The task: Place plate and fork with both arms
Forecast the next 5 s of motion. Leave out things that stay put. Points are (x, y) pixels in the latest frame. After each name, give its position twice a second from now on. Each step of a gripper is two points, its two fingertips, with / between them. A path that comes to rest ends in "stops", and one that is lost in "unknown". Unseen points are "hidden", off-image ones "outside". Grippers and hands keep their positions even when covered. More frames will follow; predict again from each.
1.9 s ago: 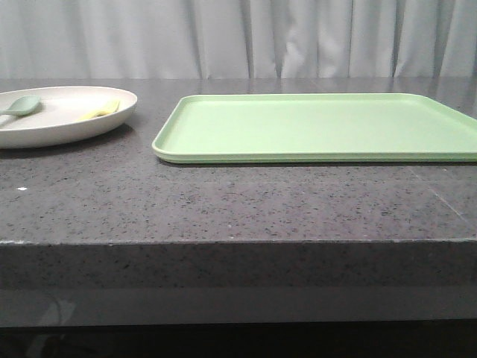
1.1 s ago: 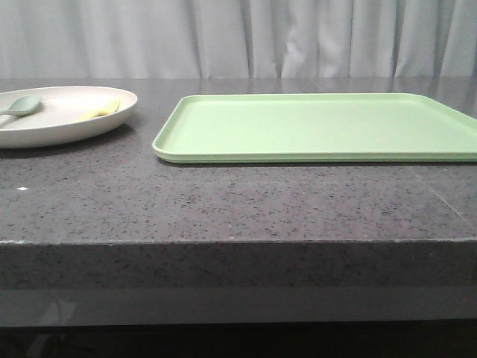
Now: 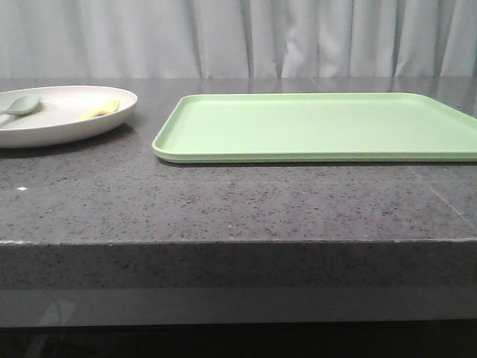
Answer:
pale pink plate: (57, 116) (57, 116) (57, 116) (57, 116) (57, 116) (57, 116) (57, 116) (57, 116) (63, 86) (143, 46) (229, 45)
yellow fork: (100, 111) (100, 111) (100, 111) (100, 111) (100, 111) (100, 111) (100, 111) (100, 111) (113, 72) (200, 39) (273, 43)
grey-green spoon: (19, 107) (19, 107) (19, 107) (19, 107) (19, 107) (19, 107) (19, 107) (19, 107) (25, 85) (109, 42) (184, 37)
robot's left gripper: outside outside outside outside outside outside outside outside outside (62, 59)/(64, 58) (165, 45)/(167, 43)

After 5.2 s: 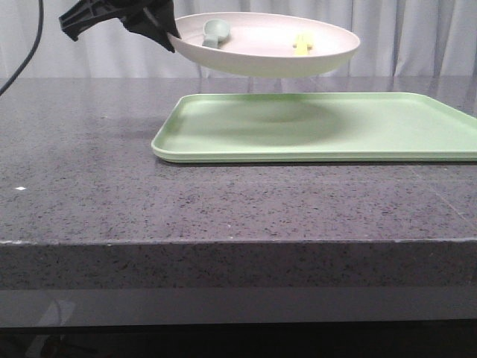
pale pink plate: (264, 45) (290, 79) (311, 107) (309, 111) stops
yellow fork: (302, 45) (325, 81) (343, 110) stops
grey-green spoon: (215, 34) (239, 70) (258, 99) (258, 104) stops
robot's left gripper: (175, 48)/(177, 47) (221, 106)/(223, 105) (226, 115)/(229, 113) (206, 113)/(229, 103) outside outside outside outside outside outside outside
robot's right gripper: outside outside outside outside outside outside outside outside outside (356, 50)/(390, 50) (337, 81)/(367, 83)

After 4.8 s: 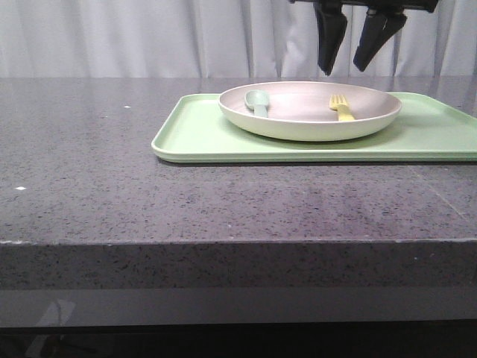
yellow fork: (343, 110) (343, 110) (343, 107) (343, 104) (344, 102) (390, 74) (439, 61) (437, 107) (433, 124) stops
robot's right gripper: (337, 64)/(368, 65) (342, 96)/(372, 98) (334, 110)/(362, 115) (342, 111)/(353, 113) (345, 102)/(353, 104) (375, 51)/(383, 52) (444, 55)/(451, 58) (445, 104)/(452, 108) (432, 121)/(441, 126) (445, 86)/(470, 98) outside

